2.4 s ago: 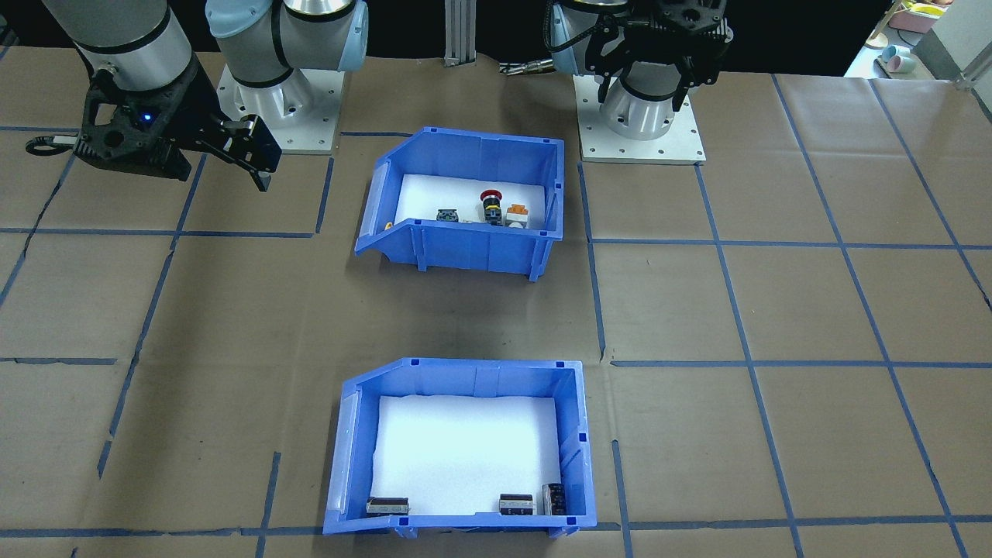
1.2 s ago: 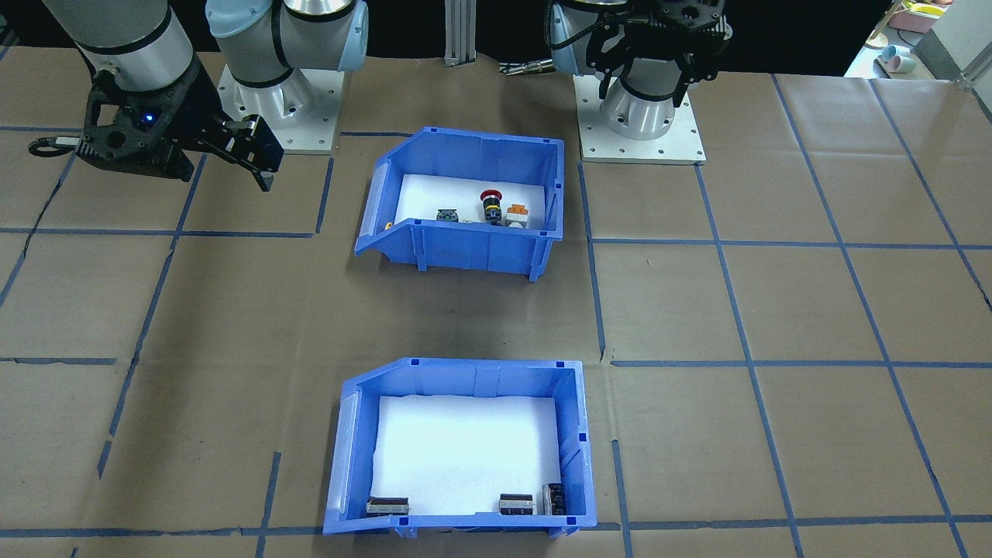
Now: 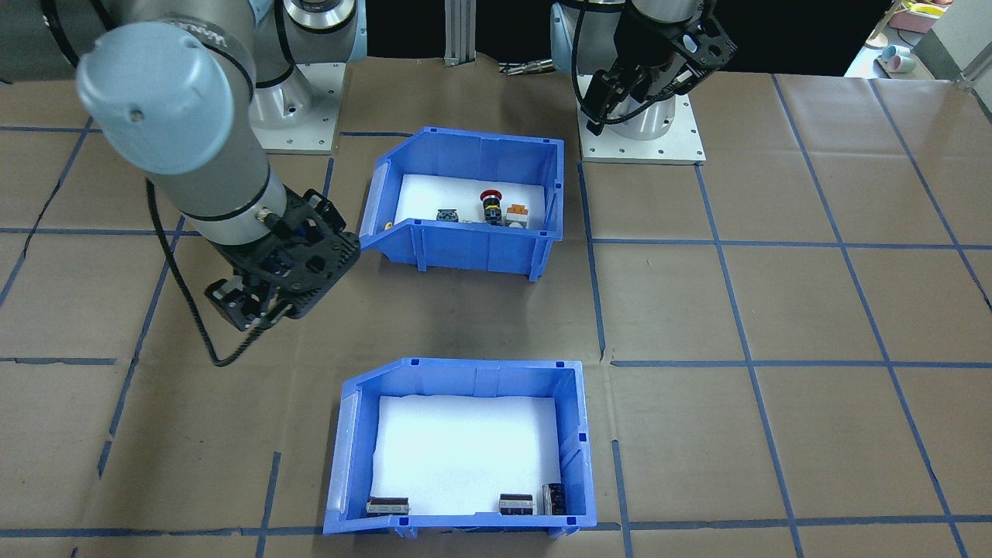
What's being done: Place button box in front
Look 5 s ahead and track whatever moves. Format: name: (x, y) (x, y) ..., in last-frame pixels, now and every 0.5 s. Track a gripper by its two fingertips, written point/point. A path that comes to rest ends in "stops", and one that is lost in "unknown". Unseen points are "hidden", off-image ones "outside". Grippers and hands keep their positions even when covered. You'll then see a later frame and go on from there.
blue bin with black parts: (462, 446) (462, 446) (462, 446) (462, 446) (462, 446) (462, 446) (456, 451) (450, 457) (318, 456) (200, 435) (139, 366)
left gripper: (257, 329)/(245, 318) (334, 350)/(326, 339) (411, 372)/(407, 360) (487, 394)/(487, 381) (489, 404)/(489, 391) (491, 415)/(491, 401) (485, 415)/(485, 401) (478, 412)/(478, 399) (333, 409)/(336, 395) (198, 384)/(204, 371) (111, 309)/(117, 298)
right gripper: (594, 132)/(608, 118) (572, 134)/(583, 122) (550, 136)/(559, 126) (528, 138)/(535, 130) (520, 149)/(525, 141) (511, 159)/(515, 152) (508, 168)/(511, 160) (506, 176)/(509, 168) (494, 167)/(497, 159) (484, 160)/(487, 152) (478, 160)/(481, 152)

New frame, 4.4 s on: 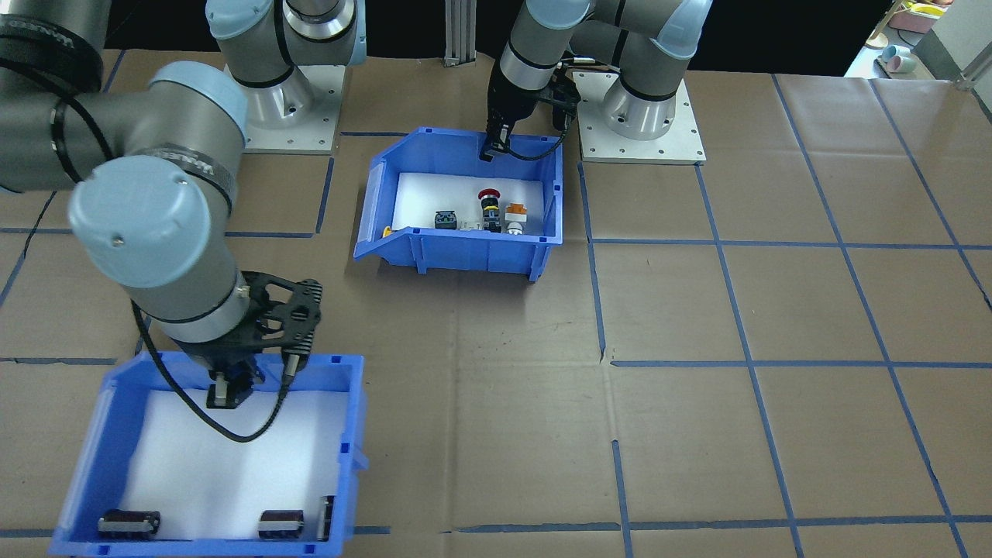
blue bin with push buttons: (463, 205) (455, 207) (459, 242) (454, 312) (438, 395) (438, 432) (447, 444) (457, 456) stops
blue bin with black parts: (219, 456) (157, 386) (130, 340) (128, 323) (130, 318) (140, 304) (156, 285) (171, 266) (218, 250) (267, 233) (314, 229)
left gripper: (223, 406)/(229, 392) (137, 331)/(143, 319) (97, 281)/(103, 270) (93, 263)/(99, 252) (95, 259)/(101, 248) (109, 246)/(115, 235) (129, 228)/(134, 218) (149, 211)/(154, 201) (209, 193)/(212, 183) (273, 175)/(274, 166) (325, 174)/(326, 165)
right gripper: (485, 160)/(488, 152) (479, 160)/(483, 152) (484, 191)/(487, 182) (481, 256)/(483, 246) (467, 336)/(469, 324) (462, 372)/(463, 360) (461, 384)/(462, 372) (460, 396)/(460, 384) (493, 304)/(489, 290) (528, 203)/(521, 188) (559, 149)/(579, 140)

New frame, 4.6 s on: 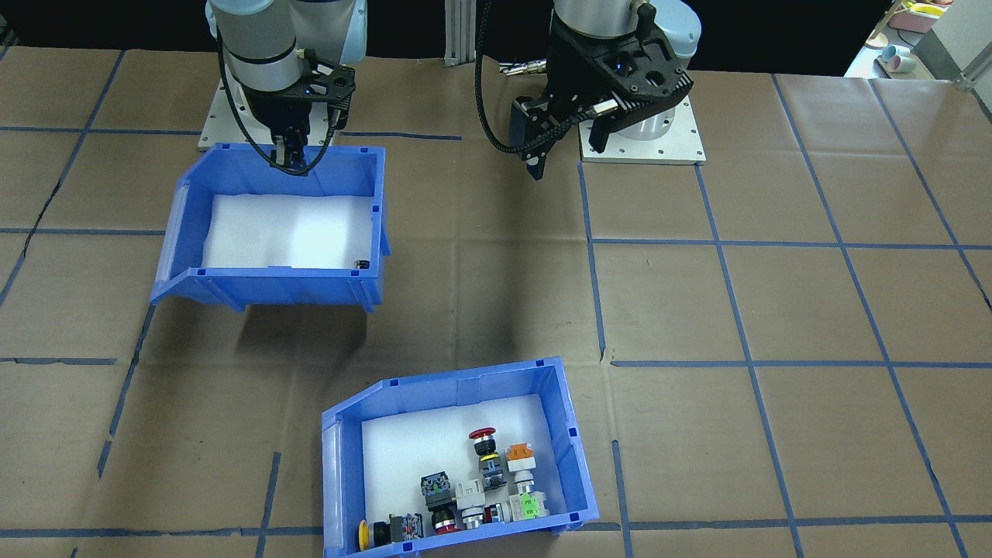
blue bin with black parts: (279, 229) (325, 229) (371, 229) (395, 230) (401, 230) stops
left gripper: (288, 171)/(290, 161) (337, 175)/(338, 166) (386, 179)/(386, 170) (410, 183)/(410, 174) (416, 187)/(416, 176) (421, 190)/(421, 179) (369, 199)/(363, 186) (313, 204)/(297, 189) (290, 187)/(247, 174) (268, 170)/(197, 160) (261, 165)/(177, 155)
right gripper: (536, 178)/(529, 163) (566, 140)/(595, 133) (596, 101)/(662, 103) (609, 88)/(692, 95) (609, 96)/(694, 104) (609, 104)/(696, 113) (612, 102)/(698, 112) stops

